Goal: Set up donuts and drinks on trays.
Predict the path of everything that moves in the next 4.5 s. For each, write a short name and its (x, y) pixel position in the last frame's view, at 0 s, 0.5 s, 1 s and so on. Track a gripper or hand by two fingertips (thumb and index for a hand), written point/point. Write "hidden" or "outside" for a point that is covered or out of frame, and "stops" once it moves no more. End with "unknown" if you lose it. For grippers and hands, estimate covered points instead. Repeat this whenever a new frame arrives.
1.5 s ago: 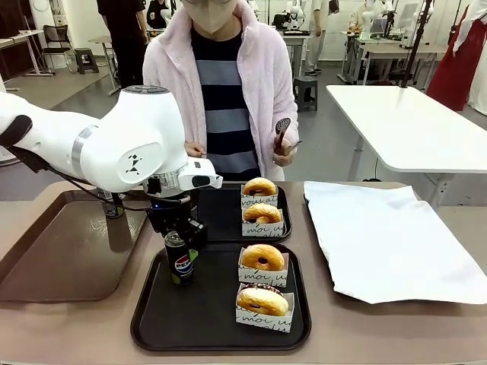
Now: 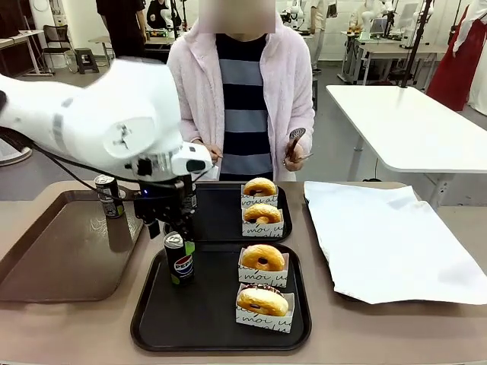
black slotted tongs: (295, 148) (280, 148) (265, 148) (260, 147) stops
hand on the right: (290, 151)/(286, 161) (280, 150)/(276, 162) (271, 149)/(267, 163) (266, 147)/(261, 163) stops
robot's left gripper: (188, 252)/(157, 237) (176, 241)/(142, 228) (178, 244)/(145, 230) (107, 188)/(70, 189) (72, 179)/(31, 178) (69, 179)/(27, 178) (40, 157)/(22, 176) outside/(3, 179) outside outside

